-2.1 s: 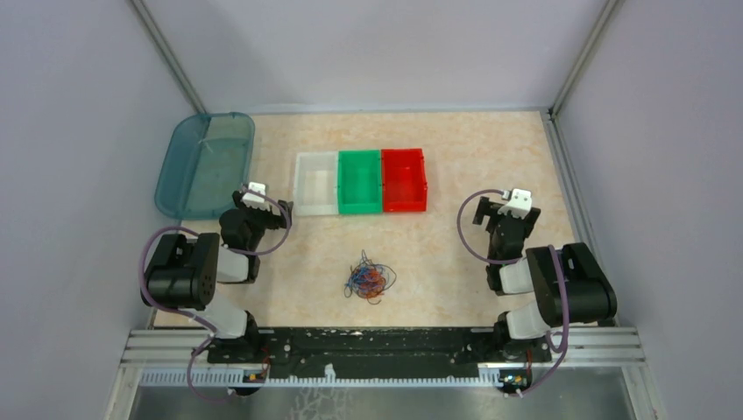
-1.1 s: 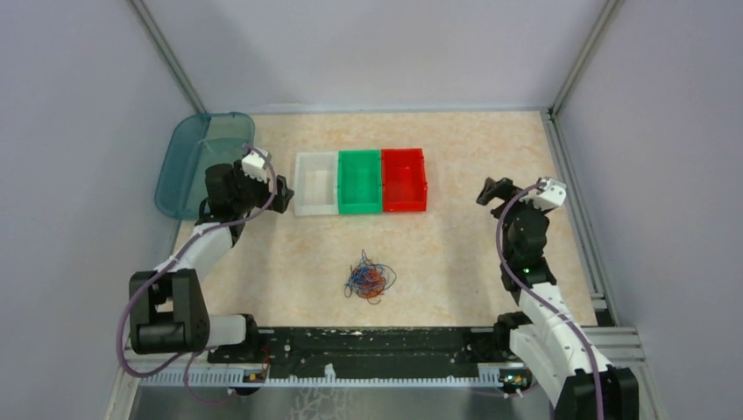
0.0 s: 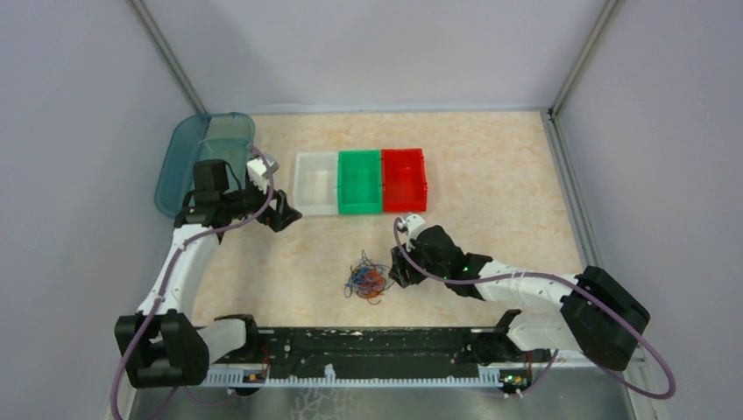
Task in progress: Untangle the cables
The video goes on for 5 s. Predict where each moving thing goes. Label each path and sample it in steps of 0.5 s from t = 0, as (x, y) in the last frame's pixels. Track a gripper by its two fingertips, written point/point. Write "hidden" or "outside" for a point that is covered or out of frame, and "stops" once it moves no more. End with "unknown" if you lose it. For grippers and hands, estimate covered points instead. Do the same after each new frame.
tangled bundle of cables: (369, 278) (369, 278) (363, 275) (356, 270) (352, 269) (346, 269) (336, 271) stops
dark brown cable: (374, 277) (373, 277) (367, 266) (356, 253) (349, 254) (345, 256) (342, 252) (330, 235) (323, 211) (316, 182) (317, 177)
orange cable: (371, 282) (371, 282) (368, 277) (361, 269) (356, 267) (351, 268) (337, 269) stops
robot's left gripper: (280, 196)/(301, 214) (279, 196)/(300, 216) (278, 197)/(298, 219) (291, 207)/(307, 234) (317, 224)/(326, 250) (333, 224)/(338, 240) (335, 226)/(335, 226) (326, 208)/(326, 208) (316, 180)/(316, 180) (305, 159)/(305, 159) (306, 157)/(306, 157)
robot's right gripper: (389, 274)/(401, 266) (385, 268)/(393, 263) (386, 258)/(386, 258) (357, 231)/(358, 231) (339, 233)/(339, 233) (326, 233)/(326, 233) (321, 234)/(324, 226) (347, 249)/(357, 228) (353, 238)/(370, 222) (379, 220)/(403, 212) (386, 219)/(410, 212)

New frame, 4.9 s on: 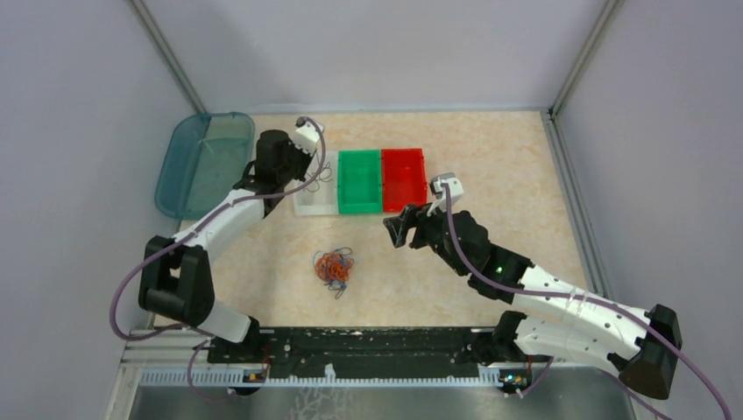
robot's left gripper: (305, 157)/(305, 157) (303, 160)/(319, 170) (303, 161)/(325, 181) (314, 246)/(321, 265) (320, 249)/(323, 256) (318, 249)/(324, 265) (319, 251)/(322, 257) (323, 253)/(324, 257) (323, 232)/(323, 232) (327, 232)/(327, 232) (329, 234)/(329, 234)
robot's right gripper: (385, 218)/(410, 212) (386, 220)/(410, 213) (374, 233)/(397, 224) (368, 241)/(387, 233) (371, 237)/(388, 230) (372, 236)/(389, 230) (374, 234)/(386, 230) (375, 233)/(386, 229) (370, 232)/(384, 226) (347, 235)/(363, 223) (335, 249)/(348, 236)

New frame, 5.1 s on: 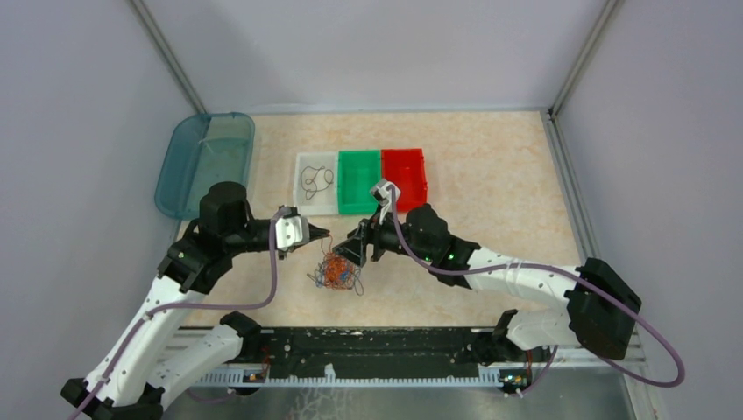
tangled bundle of cables: (337, 273) (332, 257) (332, 268) (338, 279) (337, 276) (333, 272) (328, 279) (346, 286) (348, 301) stops
orange cable: (334, 266) (331, 254) (331, 262) (335, 271) (336, 269) (330, 264) (327, 258) (337, 232) (335, 201) (327, 168) (326, 165)
robot's left gripper: (330, 234)/(330, 234) (331, 235)/(331, 235) (331, 236)/(331, 236) (331, 237)/(331, 237) (331, 239)/(331, 239) (331, 236)/(331, 236) (329, 216)/(329, 216) (319, 191)/(319, 191) (304, 156)/(304, 156) (286, 106)/(286, 106) (282, 81)/(282, 81)
robot's right gripper: (333, 249)/(346, 235) (330, 248)/(342, 235) (329, 247)/(340, 234) (338, 242)/(348, 229) (323, 251)/(331, 238) (313, 254)/(321, 242) (316, 256)/(326, 245) (330, 262)/(343, 253) (336, 263)/(349, 255) (346, 251)/(360, 242) (356, 252)/(370, 242)

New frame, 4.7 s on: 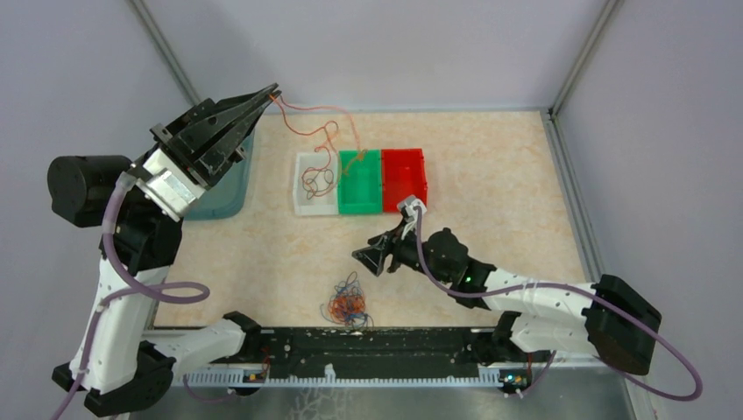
orange cable: (324, 138) (329, 189) (349, 191) (368, 179) (374, 173) (372, 160) (367, 157) (364, 168) (362, 176) stops
robot's left gripper: (278, 86)/(278, 86) (300, 93)/(300, 93) (336, 127)/(336, 127) (356, 131)/(356, 131) (369, 128)/(369, 128) (359, 106)/(359, 106) (354, 103)/(354, 103) (361, 120)/(361, 120) (364, 132)/(364, 132) (366, 159)/(366, 159) (364, 171)/(364, 171)
robot's right gripper: (353, 252)/(367, 240) (365, 247)/(380, 240) (395, 228)/(412, 227) (411, 222)/(427, 224) (417, 218)/(434, 219) (417, 218)/(434, 219) (417, 220)/(433, 221) (418, 220)/(433, 221) (420, 218)/(435, 220) (424, 218)/(439, 220) (427, 218)/(442, 220)

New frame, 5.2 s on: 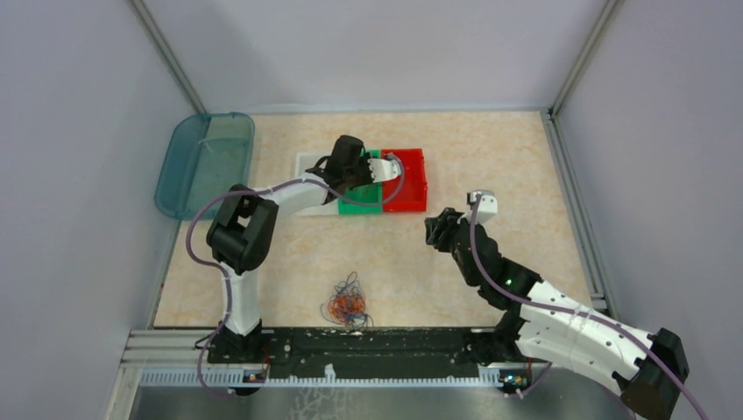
tangled bundle of cables: (347, 303) (347, 303) (347, 303) (348, 302) (350, 300) (355, 281) (360, 266) (365, 260) (365, 257) (364, 262) (360, 270)
robot's left gripper: (363, 167)/(364, 171) (360, 136)/(367, 162) (346, 197)/(346, 225) (343, 275)/(337, 299) (350, 288)/(349, 290) (354, 258)/(354, 258) (355, 252)/(355, 252) (357, 246)/(357, 246) (356, 245)/(356, 245) (356, 249)/(356, 249) (354, 256)/(354, 256)
robot's right gripper: (428, 218)/(442, 220) (428, 221)/(442, 222) (411, 226)/(427, 225) (397, 234)/(411, 232) (403, 232)/(415, 231) (403, 233)/(416, 232) (373, 251)/(386, 246) (366, 254)/(372, 251) (376, 245)/(379, 244) (377, 254)/(388, 240) (372, 258)/(379, 241)

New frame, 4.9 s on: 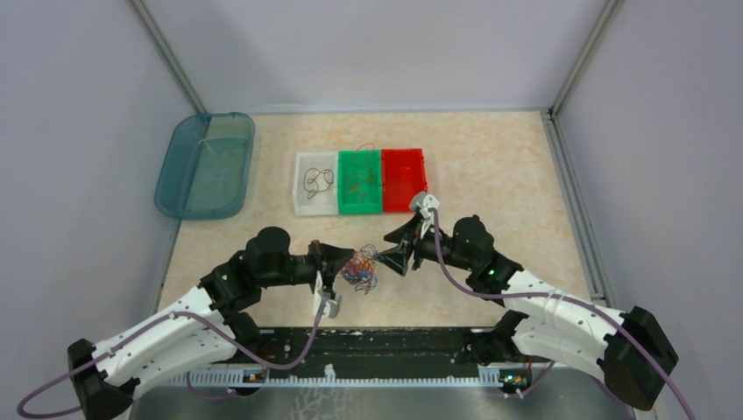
tangled bundle of cables: (360, 269) (359, 273) (358, 274) (362, 277) (368, 281) (370, 281) (367, 273) stops
robot's left gripper: (354, 254)/(354, 254) (352, 260)/(352, 260) (351, 260)/(351, 260) (352, 252)/(345, 280) (361, 242)/(361, 268) (366, 243)/(366, 251) (364, 234)/(364, 234) (359, 232)/(359, 232) (362, 235)/(362, 235) (370, 219)/(370, 219) (363, 186)/(363, 186)
robot's right gripper: (373, 254)/(383, 237) (369, 264)/(372, 251) (363, 257)/(364, 255) (365, 249)/(365, 249) (365, 252)/(365, 252) (364, 251)/(364, 251) (365, 253)/(366, 248) (376, 244)/(380, 232) (358, 246)/(365, 233) (342, 240)/(353, 229) (349, 244)/(361, 235)

